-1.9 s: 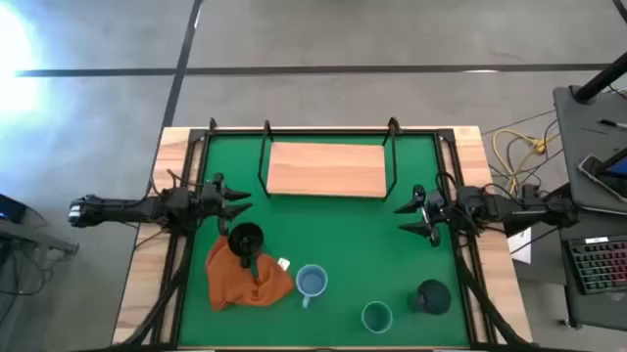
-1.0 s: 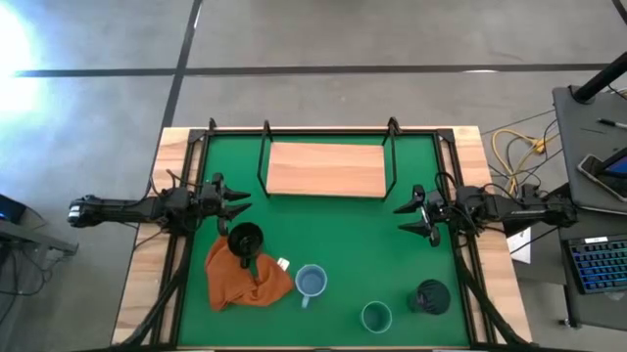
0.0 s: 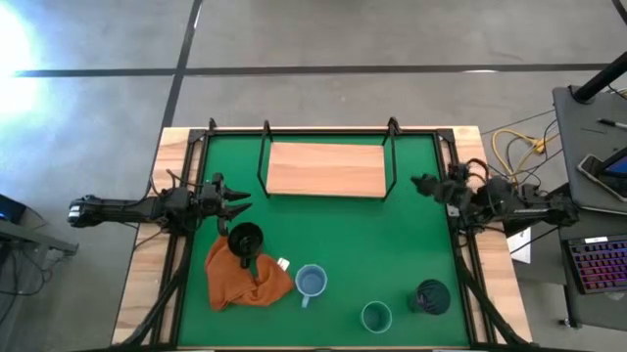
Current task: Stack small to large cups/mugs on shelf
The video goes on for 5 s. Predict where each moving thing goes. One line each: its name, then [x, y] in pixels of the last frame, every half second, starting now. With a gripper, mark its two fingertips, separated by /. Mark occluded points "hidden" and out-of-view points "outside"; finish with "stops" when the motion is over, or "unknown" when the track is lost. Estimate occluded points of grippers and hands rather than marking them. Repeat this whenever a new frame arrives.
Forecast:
purple translucent tumbler: [430, 297] [430, 297] [430, 297] [430, 297] [430, 297] [430, 297] [430, 297] [429, 295] [402, 255] [381, 207] [378, 156]
robot's right gripper: [420, 180]/[410, 177] [462, 161]/[445, 147] [373, 133]/[378, 119] [421, 191]/[430, 180] [448, 257]/[463, 252] [443, 279]/[458, 272] [438, 288]/[453, 281] [442, 285]/[449, 282] [423, 256]/[423, 256] [391, 192]/[391, 192] [392, 149]/[392, 149]

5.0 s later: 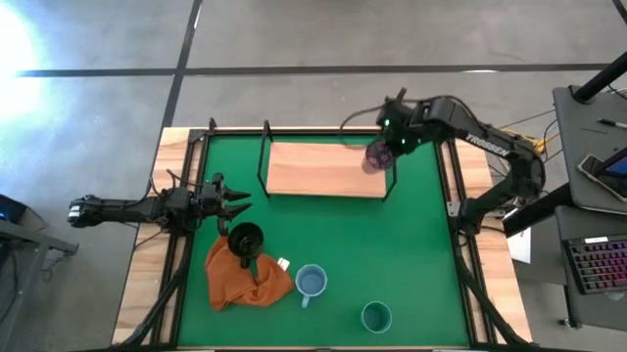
robot's right gripper: [392, 149]/[392, 149] [382, 147]/[382, 147] [382, 155]/[382, 155] [384, 154]/[384, 154] [382, 155]/[385, 153] [382, 156]/[388, 152] [392, 163]/[398, 158] [395, 179]/[402, 175] [411, 260]/[418, 254] [386, 307]/[393, 300] [380, 310]/[387, 304]

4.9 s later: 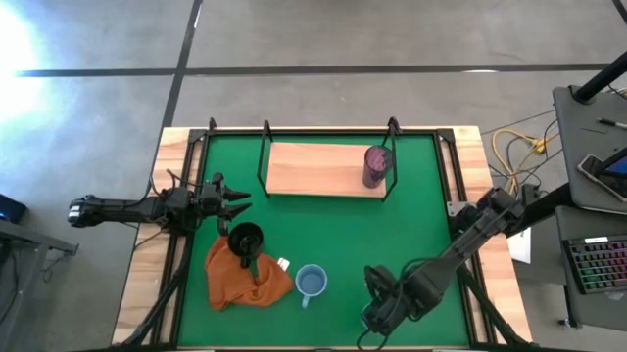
teal plastic cup: [376, 317] [365, 305] [351, 279] [335, 206] [339, 186] [344, 166] stops
robot's right gripper: [380, 310]/[387, 304] [384, 304]/[386, 302] [363, 268]/[363, 268] [348, 186]/[348, 186] [351, 155]/[351, 155] [348, 154]/[348, 154] [350, 150]/[350, 150] [352, 153]/[352, 153] [350, 154]/[350, 153] [348, 155]/[350, 149] [353, 146]/[356, 140]

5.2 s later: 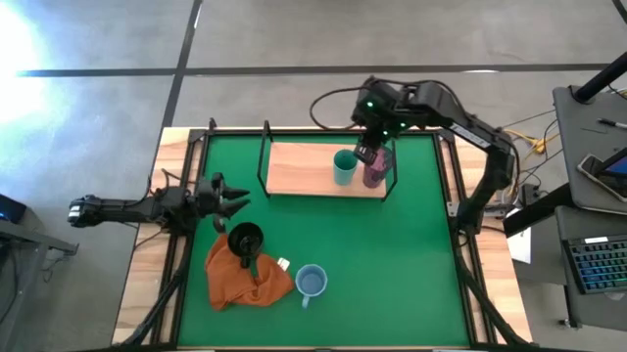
light blue mug: [312, 282] [312, 282] [312, 282] [312, 282] [312, 282] [310, 279] [307, 275] [304, 272] [303, 221] [308, 193] [315, 174]
robot's left gripper: [249, 192]/[249, 199] [225, 166]/[222, 169] [251, 194]/[249, 200] [253, 229]/[251, 232] [240, 234]/[238, 237] [239, 235]/[237, 238] [242, 235]/[240, 238] [246, 237]/[244, 240] [252, 229]/[251, 231] [258, 190]/[258, 193] [279, 153]/[280, 157]
robot's right gripper: [357, 145]/[360, 140] [355, 163]/[357, 157] [346, 222]/[348, 216] [322, 251]/[325, 245] [319, 261]/[323, 253] [315, 271]/[320, 263] [320, 273]/[324, 266] [309, 263]/[309, 263] [308, 204]/[308, 204] [314, 158]/[314, 157] [322, 150]/[322, 149]

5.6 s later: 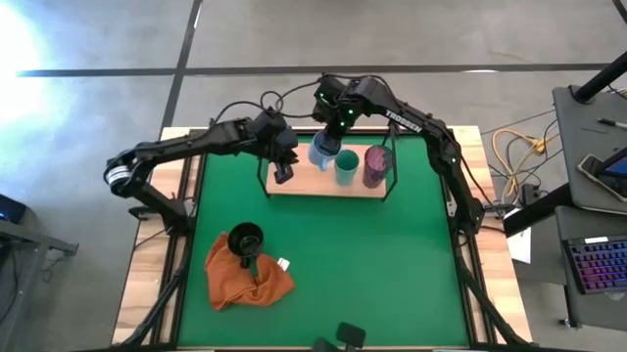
light blue mug: [323, 151] [316, 155] [314, 157] [316, 160] stops
robot's left gripper: [297, 154]/[298, 157] [291, 149]/[292, 152] [292, 150]/[293, 153] [292, 150]/[294, 153] [292, 151]/[294, 154] [292, 151]/[293, 154] [291, 151]/[292, 154] [286, 147]/[288, 150] [281, 147]/[283, 150] [295, 150]/[296, 153] [293, 149]/[295, 152]
robot's right gripper: [326, 140]/[326, 140] [316, 145]/[316, 144] [317, 149]/[317, 148] [323, 150]/[323, 149] [321, 155]/[322, 152] [317, 159]/[319, 155] [317, 154]/[320, 149] [316, 148]/[319, 143] [320, 134]/[323, 129] [325, 126]/[327, 122] [329, 119]/[332, 116]

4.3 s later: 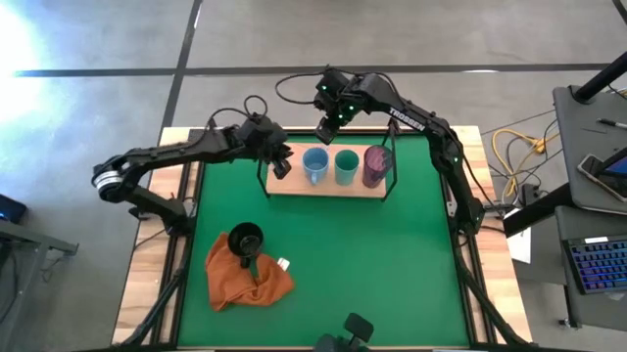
black mug: [246, 242] [246, 242] [246, 242] [246, 242] [246, 242] [246, 242] [246, 242] [246, 242] [245, 242] [246, 237] [234, 204]
robot's left gripper: [291, 146]/[292, 149] [297, 154]/[298, 157] [260, 153]/[262, 156] [231, 181]/[234, 184] [230, 196]/[232, 200] [224, 215]/[226, 218] [230, 221]/[232, 223] [235, 226]/[237, 229] [238, 229]/[240, 232] [245, 225]/[245, 225] [213, 197]/[213, 197]
robot's right gripper: [323, 130]/[326, 126] [328, 121]/[330, 117] [331, 120]/[334, 116] [330, 123]/[337, 116] [336, 128]/[343, 121] stops

